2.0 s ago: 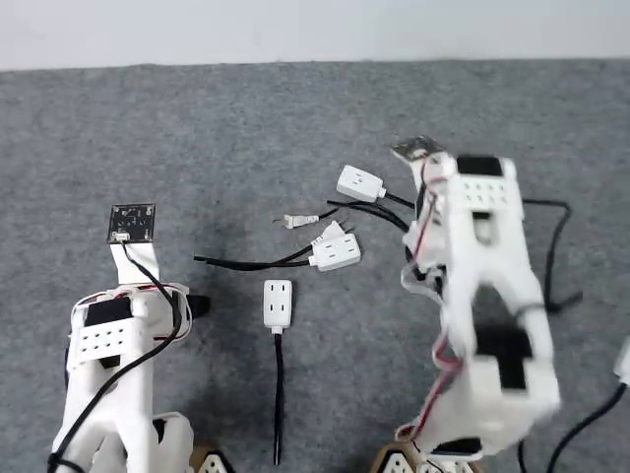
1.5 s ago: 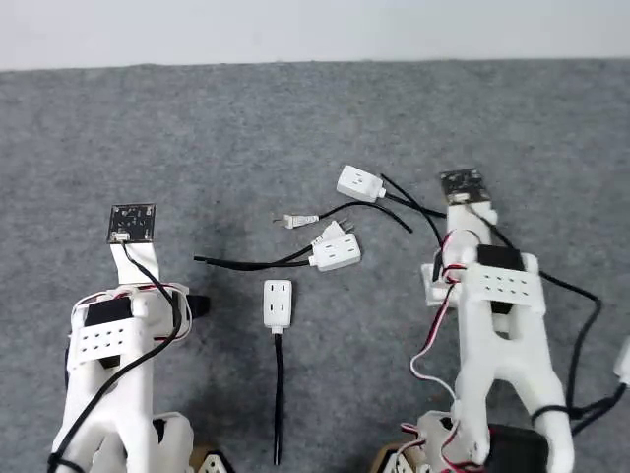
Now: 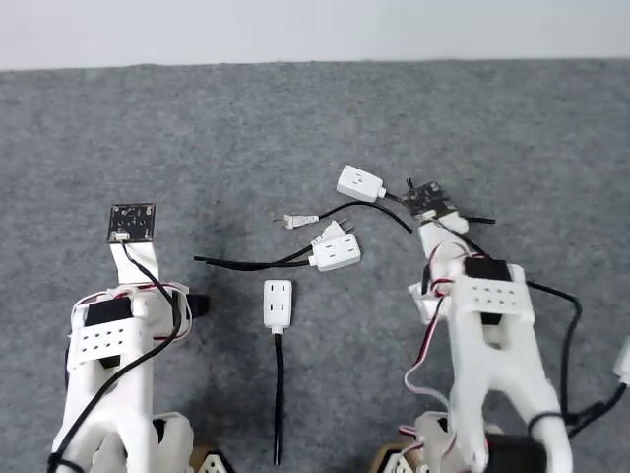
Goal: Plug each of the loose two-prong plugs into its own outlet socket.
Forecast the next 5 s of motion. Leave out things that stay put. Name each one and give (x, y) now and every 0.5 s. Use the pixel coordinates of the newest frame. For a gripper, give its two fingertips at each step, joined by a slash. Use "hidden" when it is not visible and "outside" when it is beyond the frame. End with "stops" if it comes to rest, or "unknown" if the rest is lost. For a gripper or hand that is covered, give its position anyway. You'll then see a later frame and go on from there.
white two-prong plug with black cord: (429, 252) (431, 254) (432, 255) (432, 256) (427, 253) (406, 232) (350, 251) (294, 270) (264, 275) (282, 250) (282, 246)
left gripper: (153, 311)/(209, 305) (152, 309)/(208, 302) (152, 308)/(208, 301) (152, 308)/(208, 301) (152, 308)/(202, 302) (156, 309)/(183, 309) (173, 316)/(193, 319) (190, 323)/(203, 329) (191, 324)/(200, 331) (157, 286)/(168, 284) (156, 282)/(166, 280)
right gripper: (427, 290)/(462, 275) (441, 285)/(476, 269) (448, 284)/(479, 269) (451, 288)/(472, 274) (444, 289)/(459, 278) (425, 279)/(441, 272) (369, 296)/(384, 288) (312, 313)/(327, 304) (279, 319)/(294, 310) (282, 301)/(297, 296) (282, 295)/(297, 290)

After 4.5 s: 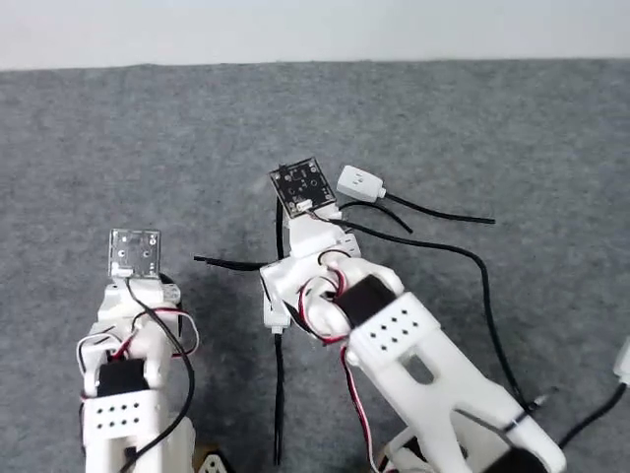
white two-prong plug with black cord: (282, 250) (282, 246) (282, 245) (277, 251) (293, 264) (324, 270) (321, 278) (321, 278) (319, 276) (314, 252) (308, 228)
left gripper: (157, 286)/(168, 284) (156, 282)/(166, 280) (155, 283)/(165, 281) (155, 283)/(165, 281) (155, 283)/(165, 281) (155, 284)/(166, 282) (156, 285)/(166, 283) (156, 285)/(167, 284) (156, 285)/(167, 284) (158, 294)/(169, 293) (160, 303)/(171, 303)
right gripper: (282, 301)/(297, 296) (282, 295)/(297, 290) (281, 294)/(296, 289) (285, 291)/(301, 285) (305, 299)/(320, 293) (334, 302)/(350, 295) (339, 305)/(366, 293) (334, 311)/(360, 298) (335, 308)/(349, 298) (333, 293)/(348, 283) (332, 278)/(348, 269)

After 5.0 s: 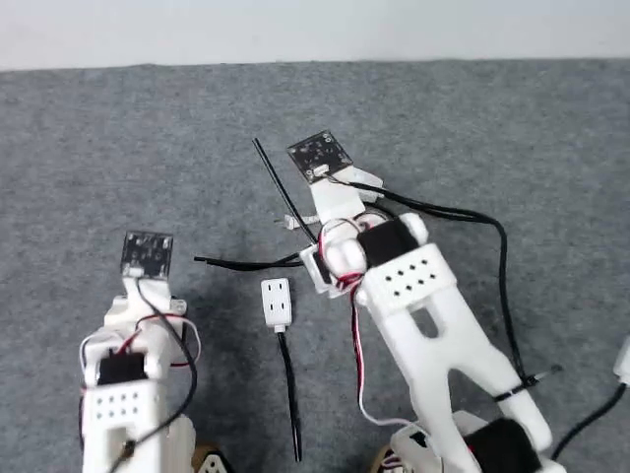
white two-prong plug with black cord: (308, 228) (261, 239) (261, 245) (272, 249) (283, 253) (283, 253) (283, 253) (288, 251) (281, 252) (274, 253) (271, 253)
left gripper: (160, 303)/(171, 303) (183, 302)/(193, 307) (184, 303)/(195, 308) (181, 305)/(192, 309) (177, 306)/(188, 309) (177, 306)/(188, 309) (177, 306)/(188, 309) (174, 307)/(185, 310) stops
right gripper: (332, 278)/(348, 269) (290, 293)/(305, 283) (281, 297)/(296, 289) (280, 299)/(296, 292) (280, 302)/(295, 296) (280, 301)/(296, 295) (281, 301)/(296, 295) (282, 300)/(297, 294) (278, 300)/(293, 293) stops

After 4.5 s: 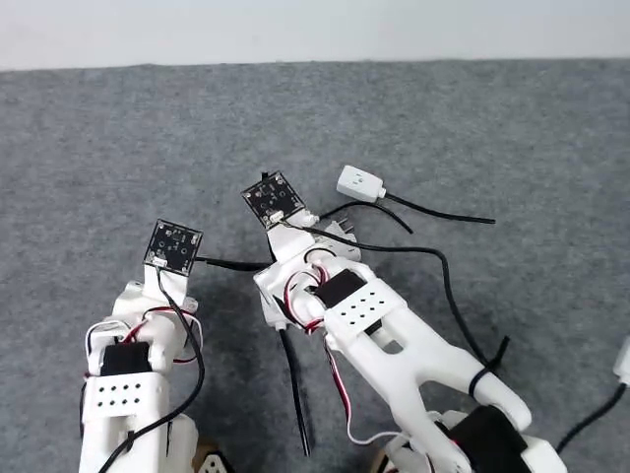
white two-prong plug with black cord: (274, 253) (271, 253) (268, 252) (265, 251) (277, 239) (288, 226) (406, 222) (573, 227) hidden hidden hidden
white outlet socket with black cord: (285, 345) (285, 347) (286, 350) (287, 352) (306, 350) (324, 347) (408, 349) (518, 355) hidden hidden hidden
left gripper: (173, 307)/(184, 310) (172, 307)/(182, 310) (170, 307)/(181, 310) (168, 307)/(179, 310) (166, 308)/(177, 310) (163, 308)/(174, 310) (161, 308)/(172, 310) (161, 308)/(172, 310) (183, 300)/(198, 308) (236, 279)/(262, 300) (283, 260)/(315, 293)
right gripper: (274, 301)/(289, 293) (273, 301)/(289, 292) (273, 301)/(288, 291) (273, 301)/(287, 291) (283, 293)/(298, 283) (294, 285)/(309, 276) (392, 284)/(407, 279) (559, 300)/(574, 305) (603, 319)/(617, 328) stops

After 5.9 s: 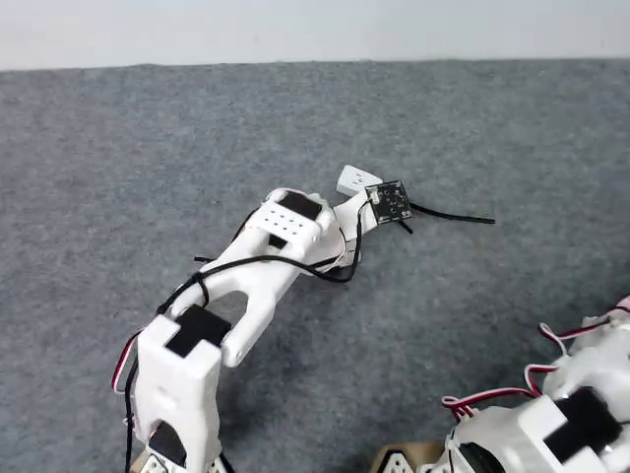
white outlet socket with black cord: (297, 256) (292, 264) (283, 291) (245, 330) (231, 341) (238, 340) (244, 338) stops
white two-prong plug with black cord: (290, 250) hidden (294, 262) (294, 264) (294, 264) (294, 264) (294, 264) (294, 264) (294, 264) (298, 245) (317, 263)
left gripper: (321, 237)/(329, 280) (315, 239)/(332, 278) (292, 251)/(326, 276) (246, 284)/(283, 298) (229, 292)/(265, 305) (212, 299)/(263, 302) (172, 299)/(231, 287) (129, 292)/(185, 267) (132, 294)/(186, 271) stops
right gripper: (605, 317)/(621, 332) (605, 317)/(621, 332) (605, 317)/(621, 332) (603, 316)/(623, 332) (593, 317)/(618, 333) (510, 292)/(537, 295) (408, 271)/(436, 258) (340, 262)/(363, 236) (328, 250)/(340, 229) (333, 259)/(343, 243) (347, 287)/(358, 275)

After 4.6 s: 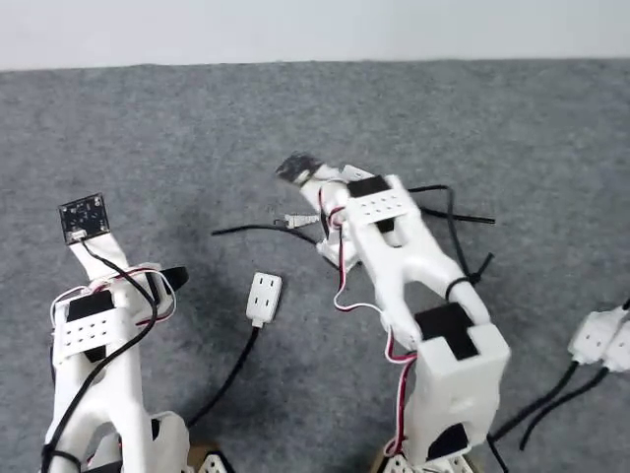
white two-prong plug with black cord: (299, 241) (321, 268) (330, 279) (333, 278) (340, 274) (344, 272) (343, 273) (341, 278) (319, 278) (284, 273) (276, 280)
left gripper: (133, 295)/(187, 274) (134, 295)/(188, 275) (134, 295)/(188, 276) (135, 295)/(188, 276) (137, 295)/(190, 277) (138, 296)/(192, 278) (138, 296)/(192, 278) (142, 296)/(198, 280) (162, 300)/(205, 295) (191, 307)/(211, 319) (212, 315)/(219, 337)
right gripper: (334, 260)/(344, 246) (350, 293)/(362, 282) (346, 311)/(369, 294) (351, 309)/(371, 293) (366, 304)/(380, 289) (364, 304)/(385, 283) (359, 306)/(378, 284) (361, 314)/(373, 297) (341, 321)/(353, 308) (306, 325)/(319, 313) (292, 329)/(305, 318)

